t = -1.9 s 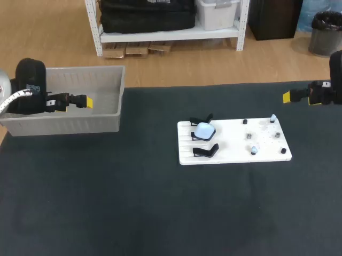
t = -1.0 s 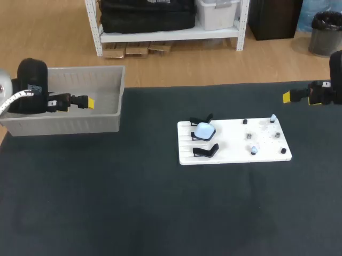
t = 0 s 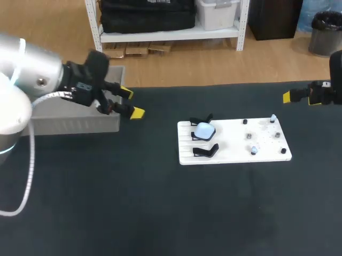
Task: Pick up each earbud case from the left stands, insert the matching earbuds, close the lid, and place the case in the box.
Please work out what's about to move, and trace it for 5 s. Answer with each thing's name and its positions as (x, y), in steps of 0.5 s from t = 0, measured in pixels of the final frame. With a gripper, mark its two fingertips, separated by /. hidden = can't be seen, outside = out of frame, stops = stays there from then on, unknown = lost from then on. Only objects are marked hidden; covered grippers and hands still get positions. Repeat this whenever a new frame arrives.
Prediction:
robot's left gripper: (129, 95)/(140, 112) (160, 101)/(161, 124) (176, 115)/(172, 135) (183, 123)/(180, 139) (189, 126)/(188, 135) (193, 128)/(192, 138) (196, 128)/(195, 137) (200, 127)/(199, 136) (202, 127)/(202, 136) (203, 128)/(203, 135) (204, 128)/(203, 133)

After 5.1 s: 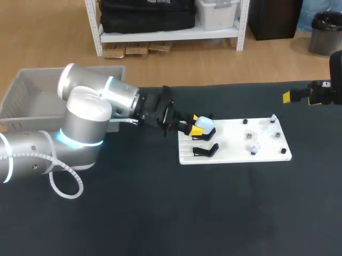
light blue earbud case: (204, 125) (204, 111) (204, 110) (205, 113) (208, 114) (211, 113) stops
robot's left gripper: (203, 126)/(203, 132) (203, 110)/(202, 116) (203, 111)/(203, 116) (203, 111)/(203, 117) (205, 115)/(205, 121) (211, 114)/(211, 120) (214, 114)/(214, 120) stops
robot's right gripper: (286, 101)/(309, 103) (286, 101)/(309, 103) (286, 101)/(309, 103) (286, 101)/(309, 103) (277, 106)/(300, 105) (263, 118)/(285, 113) (250, 124)/(272, 118) (232, 127)/(254, 120) (216, 126)/(239, 119) (216, 122)/(239, 117) (216, 120)/(240, 115)

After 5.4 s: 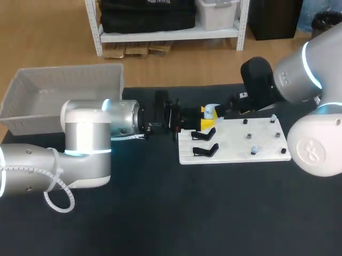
light blue earbud: (273, 118) (273, 118) (273, 118) (273, 118) (273, 118) (273, 118) (273, 118) (275, 115) (279, 111) (265, 104) (255, 100)
robot's right gripper: (216, 117)/(240, 112) (224, 101)/(249, 95) (257, 106)/(284, 96) (265, 118)/(289, 106) (269, 120)/(284, 112) (271, 120)/(281, 115) (273, 122)/(281, 118) (274, 122)/(278, 120) (275, 115)/(280, 112) (266, 105)/(272, 103) (253, 105)/(258, 102)

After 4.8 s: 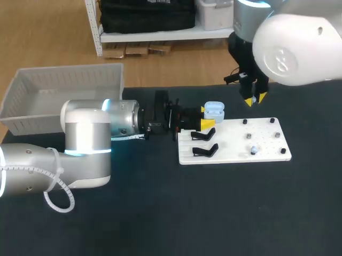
light blue earbud: (254, 100) (254, 102) (241, 100) (237, 98) (228, 100) (219, 102) (218, 104) (218, 106) (218, 107) (218, 108) (218, 110)
robot's right gripper: (251, 104)/(257, 102) (253, 105)/(259, 103) (238, 103)/(245, 103) (236, 100)/(242, 101) (224, 101)/(230, 102) (219, 106)/(225, 107) (217, 106)/(223, 108) (218, 108)/(223, 110) (217, 109)/(223, 111) (218, 110)/(224, 111) (218, 112)/(224, 113)

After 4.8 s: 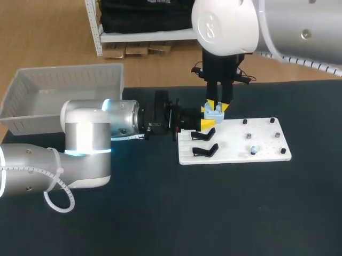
light blue earbud: (254, 150) (254, 150) (254, 150) (254, 150) (254, 150) (254, 150) (254, 150) (254, 150) (254, 150) (254, 148) (257, 135)
robot's right gripper: (218, 111)/(223, 113) (216, 112)/(223, 114) (218, 100)/(229, 103) (241, 123)/(256, 127) (250, 142)/(265, 149) (250, 148)/(265, 154) (252, 148)/(263, 153) (251, 149)/(261, 154) (253, 151)/(258, 153) (253, 151)/(259, 153) (256, 139)/(261, 141)

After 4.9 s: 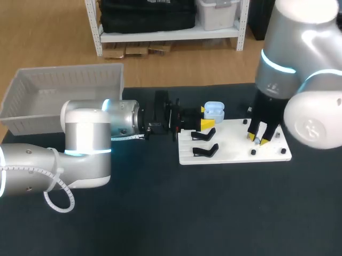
light blue earbud: (257, 141) (255, 113) (246, 107) (232, 106) (218, 105) (214, 106) stops
robot's right gripper: (256, 142)/(261, 145) (253, 114)/(260, 116) (244, 108)/(250, 109) (225, 105)/(232, 104) (213, 105)/(219, 104) (212, 107)/(218, 106) stops

